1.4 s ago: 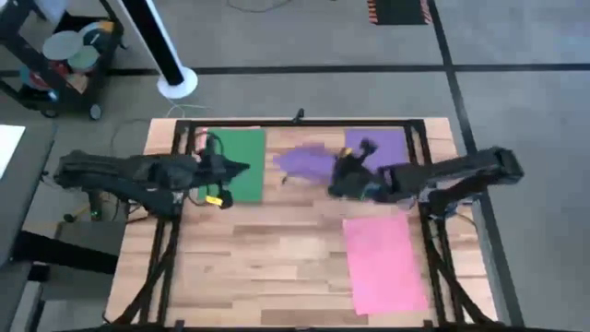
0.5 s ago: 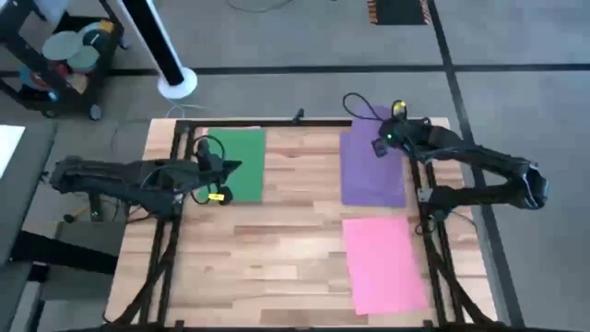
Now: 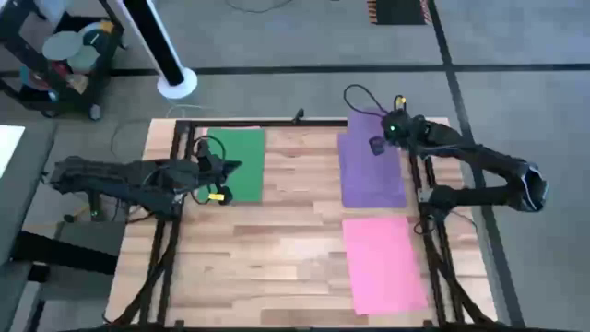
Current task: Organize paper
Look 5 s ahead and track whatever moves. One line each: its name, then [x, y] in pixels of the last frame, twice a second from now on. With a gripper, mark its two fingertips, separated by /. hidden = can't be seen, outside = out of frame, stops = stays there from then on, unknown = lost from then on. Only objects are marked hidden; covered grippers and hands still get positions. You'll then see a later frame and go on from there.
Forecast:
purple paper sheet: [373, 150] [372, 156] [372, 161] [371, 167] [370, 169] [367, 168] [367, 170] stops
robot's left gripper: [241, 163]/[241, 163] [241, 163]/[241, 163] [240, 162]/[240, 162] [240, 162]/[240, 162] [239, 163]/[239, 163] [238, 164]/[238, 164] [246, 179]/[246, 179] [248, 188]/[248, 189] [251, 194]/[250, 200] [250, 193]/[250, 200] [254, 200]/[253, 206]
robot's right gripper: [385, 131]/[385, 131] [378, 127]/[378, 127] [373, 140]/[373, 140] [377, 142]/[377, 142] [376, 143]/[376, 143] [381, 143]/[381, 143] [383, 143]/[388, 142] [380, 143]/[386, 139] [367, 137]/[373, 132] stops

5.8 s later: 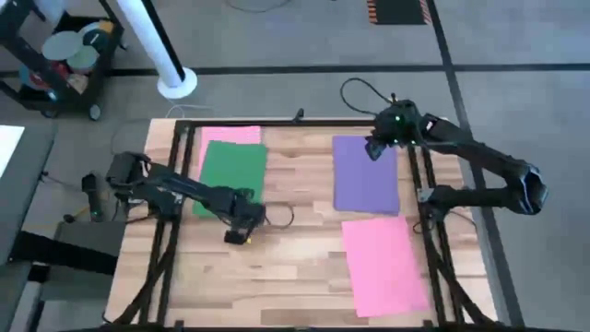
green paper sheet: [231, 180] [237, 224] [243, 233] [242, 241] [237, 255] [225, 264] stops
robot's left gripper: [247, 220]/[247, 220] [244, 264]/[244, 264] [237, 269]/[235, 275] [244, 226]/[244, 226] [235, 246]/[235, 246] [220, 257]/[220, 257] [221, 258]/[221, 258] [240, 227]/[240, 227] [238, 196]/[238, 201] [236, 194]/[236, 199] [238, 191]/[238, 196]

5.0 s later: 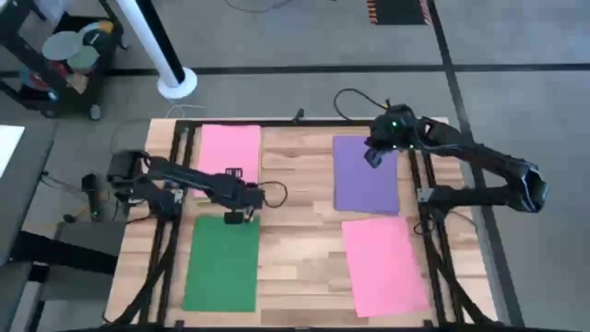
pink paper sheet: [229, 160] [230, 163] [238, 172] [250, 182] [256, 187] [258, 188] [259, 188] [260, 188] [279, 186] [296, 190] [342, 192]
robot's left gripper: [238, 191]/[238, 196] [238, 195]/[238, 195] [247, 197]/[247, 197] [248, 204]/[248, 204] [251, 208]/[251, 208] [251, 208]/[251, 208] [251, 208]/[251, 208] [251, 208]/[251, 208] [248, 211]/[248, 211] [242, 201]/[242, 201] [234, 186]/[234, 186]
robot's right gripper: [364, 142]/[366, 140] [364, 142]/[366, 140] [355, 155]/[356, 151] [321, 184]/[321, 181] [300, 193]/[299, 189] [290, 197]/[288, 186] [281, 203]/[279, 192] [268, 203]/[266, 196] [267, 200]/[267, 200] [291, 191]/[291, 191] [350, 178]/[350, 178]

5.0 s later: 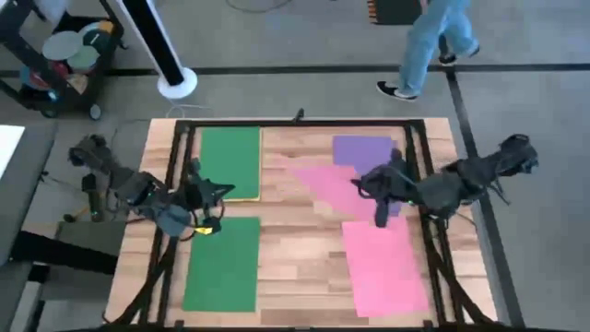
pink paper sheet: [346, 192] [364, 226] [367, 262] [365, 272] [360, 271] [379, 272] [382, 267] stops
robot's right gripper: [352, 180]/[352, 180] [363, 211]/[363, 211] [354, 236]/[354, 236] [346, 249]/[346, 249] [364, 234]/[364, 234] [380, 235]/[380, 235] [391, 231]/[391, 231] [396, 227]/[396, 227] [397, 230]/[397, 230] [397, 230]/[397, 230] [392, 230]/[392, 230]

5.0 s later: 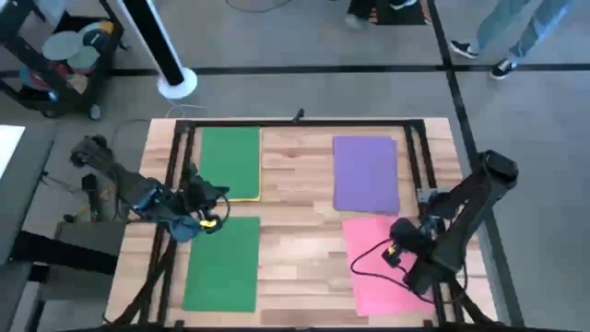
pink paper sheet: [383, 265] [383, 264] [383, 264] [382, 264] [382, 263] [381, 263] [381, 264] [373, 265] stops
robot's right gripper: [392, 230]/[392, 230] [385, 228]/[385, 228] [387, 229]/[387, 229] [383, 229]/[383, 229] [385, 227]/[385, 227] [386, 228]/[386, 228] [386, 231]/[391, 228] [394, 230]/[400, 226] [353, 248]/[355, 245] [314, 243]/[314, 243] [313, 246]/[313, 246]

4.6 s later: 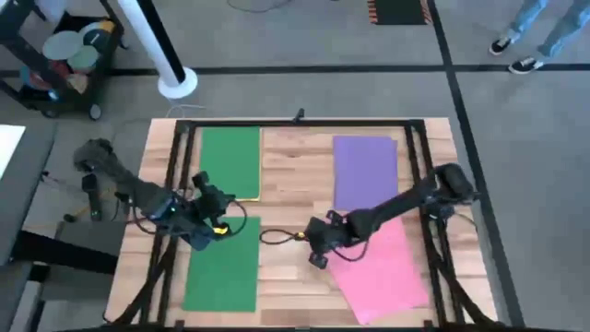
robot's right gripper: [313, 243]/[313, 243] [314, 243]/[314, 243] [321, 234]/[321, 234] [324, 231]/[324, 231] [330, 224]/[330, 224] [336, 221]/[336, 221] [326, 228]/[326, 228] [327, 229]/[327, 229] [327, 231]/[327, 231] [325, 229]/[326, 229] [332, 229]/[332, 229]

